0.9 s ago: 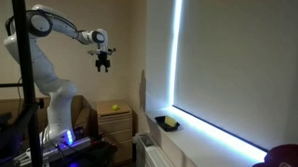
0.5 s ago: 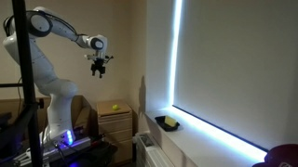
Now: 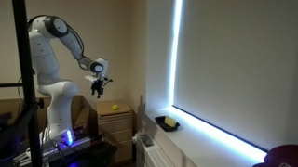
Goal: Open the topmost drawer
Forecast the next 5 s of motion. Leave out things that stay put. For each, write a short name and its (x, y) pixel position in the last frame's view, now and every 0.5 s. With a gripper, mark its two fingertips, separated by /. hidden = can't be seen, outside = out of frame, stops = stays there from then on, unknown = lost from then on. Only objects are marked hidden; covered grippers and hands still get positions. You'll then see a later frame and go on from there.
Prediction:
gripper: (99, 98)/(93, 95) (99, 100)/(93, 97) (103, 111)/(100, 107) (104, 112)/(101, 108) (105, 118)/(103, 113) (106, 120)/(104, 115) (108, 118)/(106, 114) (107, 119)/(106, 114) (106, 120)/(104, 115) (105, 122)/(104, 117) (106, 122)/(106, 116)

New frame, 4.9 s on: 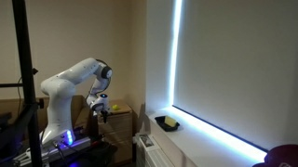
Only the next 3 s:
shallow wooden drawer: (115, 115) (115, 115) (115, 115) (115, 116) (117, 119) (118, 122) (119, 123)
gripper: (106, 122)/(105, 116) (108, 122)/(107, 116) (109, 122)/(107, 117) (108, 123)/(107, 118) (105, 128)/(106, 123) (101, 135)/(103, 131) (107, 131)/(110, 127)

